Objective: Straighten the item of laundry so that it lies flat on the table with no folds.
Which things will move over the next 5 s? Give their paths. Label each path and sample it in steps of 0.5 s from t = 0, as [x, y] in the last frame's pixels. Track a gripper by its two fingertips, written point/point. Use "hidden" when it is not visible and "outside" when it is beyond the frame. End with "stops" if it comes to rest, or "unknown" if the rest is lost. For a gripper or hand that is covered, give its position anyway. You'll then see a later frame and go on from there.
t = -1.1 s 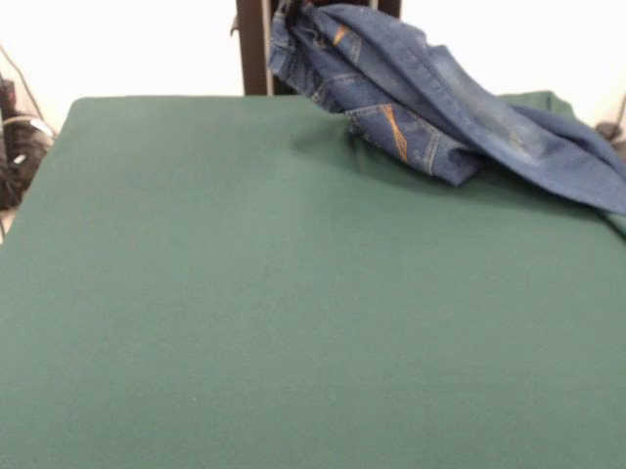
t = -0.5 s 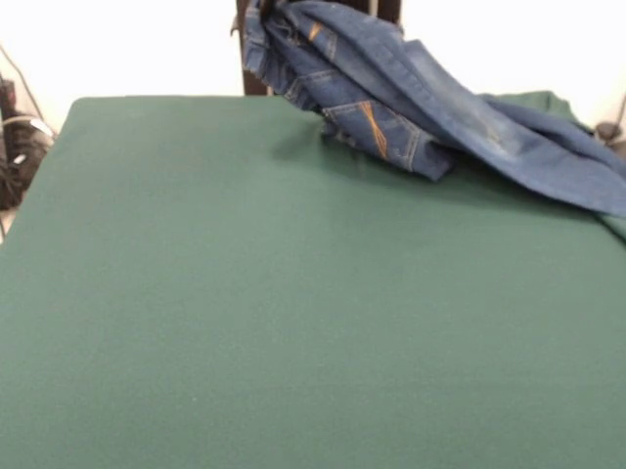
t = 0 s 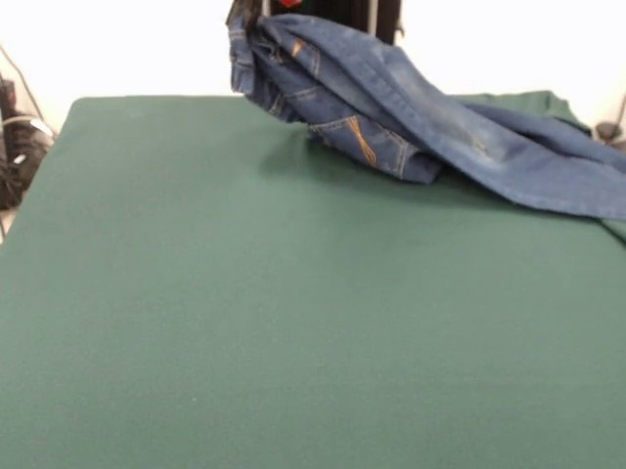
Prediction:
blue jeans: [413, 119] [421, 127] [417, 131] [407, 117] [414, 108] [424, 110] [412, 127] [389, 129] [417, 102] [427, 91] [403, 96]
gripper: [238, 32]/[238, 32] [256, 44]/[256, 44] [279, 20]/[279, 20] outside outside outside outside outside outside outside outside

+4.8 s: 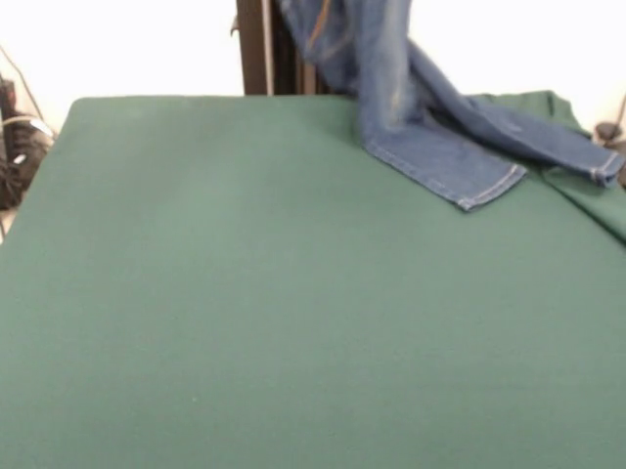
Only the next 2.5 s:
blue jeans: [415, 94] [385, 100] [385, 102] [381, 104] stops
gripper: outside outside [247, 11]/[247, 11] [219, 34]/[219, 34] [192, 61]/[192, 61] [179, 75]/[179, 75]

